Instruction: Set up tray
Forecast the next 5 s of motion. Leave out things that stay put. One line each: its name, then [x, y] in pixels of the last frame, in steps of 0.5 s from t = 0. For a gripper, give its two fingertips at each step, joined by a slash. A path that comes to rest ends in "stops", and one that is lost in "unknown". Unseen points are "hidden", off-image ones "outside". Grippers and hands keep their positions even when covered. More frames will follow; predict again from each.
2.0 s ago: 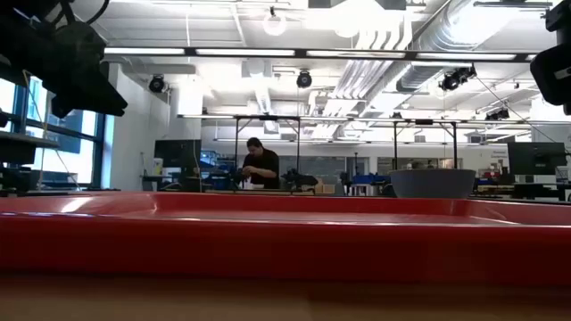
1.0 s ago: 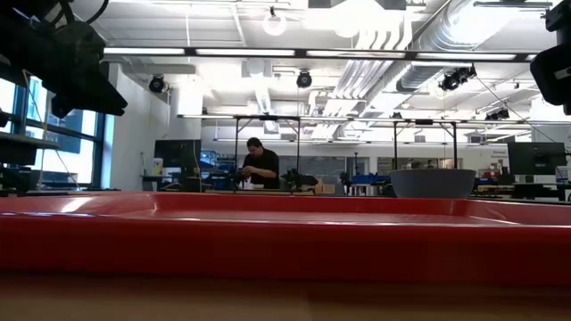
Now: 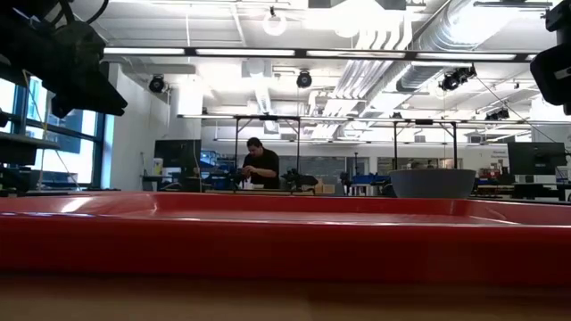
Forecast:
robot's left gripper: [125, 115]/[128, 106] [134, 104]/[138, 95] [144, 86]/[147, 72] [144, 87]/[148, 73] [156, 49]/[157, 30] outside [245, 67]/[248, 62] [248, 143]/[262, 133] [243, 184]/[258, 179] [244, 197]/[258, 192] [252, 154]/[262, 146]
robot's right gripper: outside outside outside [436, 82]/[436, 82] [439, 93]/[439, 93] outside outside outside outside [388, 32]/[388, 32] [355, 91]/[367, 103]

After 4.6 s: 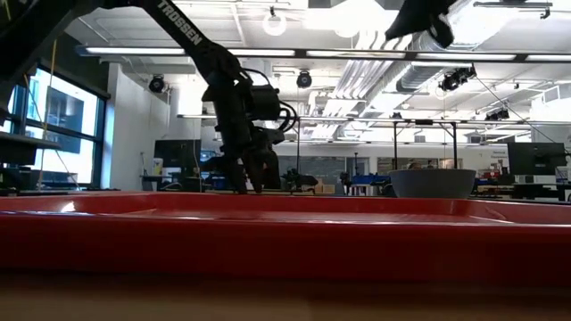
red plate: hidden hidden hidden hidden hidden hidden hidden hidden hidden [162, 188] [188, 165]
robot's left gripper: [244, 196]/[259, 191] [254, 133]/[263, 124] [245, 71]/[250, 62] [164, 123]/[173, 122] [121, 168]/[142, 166] [143, 164]/[165, 160] [146, 171]/[158, 169] [141, 191]/[157, 185] [137, 200]/[147, 196] [144, 189]/[146, 189] [167, 153]/[167, 152]
robot's right gripper: [381, 41]/[382, 42] [360, 102]/[374, 112] [418, 150]/[436, 151] [423, 157]/[440, 158] [418, 155]/[434, 158] [406, 152]/[421, 157] [398, 150]/[412, 155] stops

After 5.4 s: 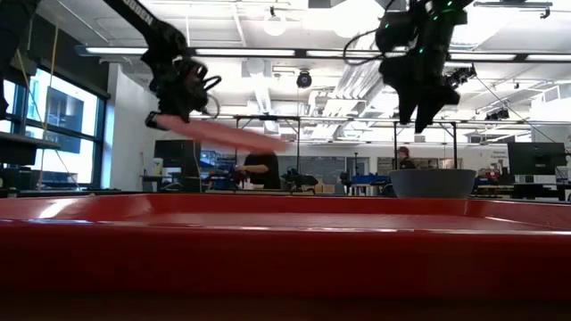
red plate: [221, 134] [280, 105] [336, 159] [386, 204] [401, 212] stops
gray bowl: [433, 189] [433, 189] [433, 189] [433, 189] [433, 189] [433, 189] [433, 189] [431, 189] [433, 188] [436, 188] [429, 176]
robot's left gripper: [188, 121]/[188, 120] [237, 99]/[237, 99] [272, 147]/[273, 146] [285, 189]/[288, 185] [272, 197]/[284, 185] [301, 116]/[309, 105] [277, 47]/[282, 39] [227, 58]/[230, 53] [224, 58]/[227, 55] [221, 58]/[224, 55] [204, 49]/[206, 46]
robot's right gripper: [404, 125]/[417, 130] [424, 92]/[443, 100] [430, 75]/[448, 86] [454, 112]/[469, 120] [470, 143]/[489, 146] [465, 157]/[481, 157] [463, 180]/[477, 179] [464, 178]/[465, 178] [455, 140]/[456, 140] [468, 168]/[488, 171] [467, 184]/[475, 186]

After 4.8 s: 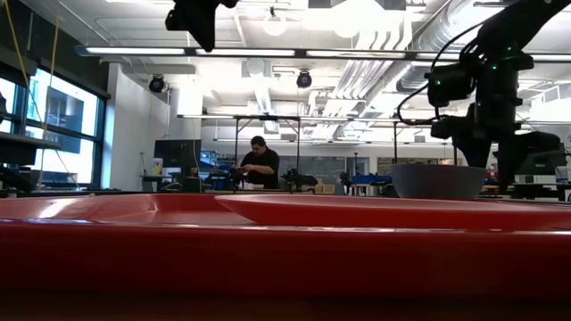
gray bowl: [438, 187] [415, 160] [371, 85] [355, 93] [360, 122] [364, 137] [376, 145] [390, 152] [396, 154] stops
robot's left gripper: [209, 53]/[212, 49] [197, 49]/[198, 46] [209, 38]/[210, 36] [200, 22]/[202, 20] [201, 20]/[202, 18] [214, 12]/[215, 10] [214, 10]/[215, 8] [225, 3]/[226, 1] outside stops
robot's right gripper: [478, 186]/[498, 189] [451, 168]/[452, 169] [398, 91]/[398, 91] [386, 113]/[386, 113] [400, 147]/[400, 147] [407, 159]/[407, 159] [403, 159]/[411, 164] [384, 137]/[399, 147] [381, 141]/[393, 150] [369, 134]/[379, 145] [352, 128]/[355, 139]

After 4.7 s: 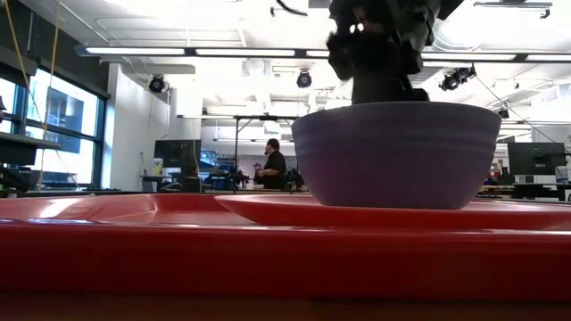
gray bowl: [397, 154] [398, 153] [398, 153] [393, 154] [388, 155] stops
robot's left gripper: outside [239, 0]/outside [236, 3]/[237, 0] [236, 3]/[237, 0] [234, 5]/[235, 2] [236, 3]/[237, 0] [258, 45]/[261, 43] [174, 88]/[176, 85] [94, 130]/[91, 120] [84, 180]/[73, 162] [87, 198]/[82, 182]
robot's right gripper: [356, 119]/[364, 132] [354, 127]/[355, 140] [362, 129]/[358, 138] [364, 151]/[359, 159] [339, 148]/[338, 153] [324, 135]/[324, 141] [328, 50]/[330, 59] [377, 24]/[379, 31] [388, 31]/[389, 37] [401, 39]/[401, 45] [406, 37]/[405, 43]

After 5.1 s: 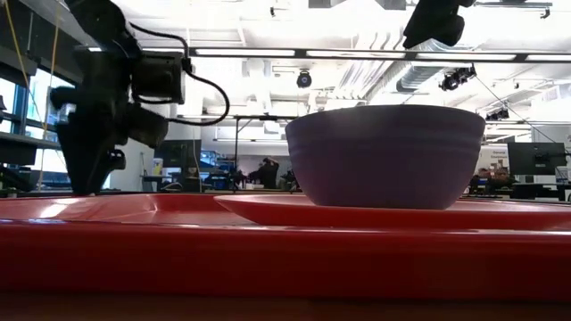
pale green cloth napkin: hidden hidden hidden [59, 173] [84, 176] [107, 195] [112, 200] [110, 201] stops
robot's left gripper: [89, 205]/[80, 193] [80, 220]/[75, 214] [74, 220]/[71, 220] [62, 175]/[61, 175] [168, 101]/[168, 100] [214, 179]/[215, 177] [214, 166]/[219, 158] [204, 132]/[206, 125] [173, 172]/[173, 171] [175, 202]/[176, 200] [163, 200]/[164, 195]
robot's right gripper: [406, 37]/[406, 44] [406, 38]/[406, 45] [410, 49]/[411, 54] [413, 55]/[414, 59] [415, 56]/[415, 60] [415, 55]/[415, 59] [416, 55]/[416, 59] [413, 58]/[414, 61] [418, 58]/[418, 61] [425, 61]/[424, 64] [424, 61]/[423, 65]

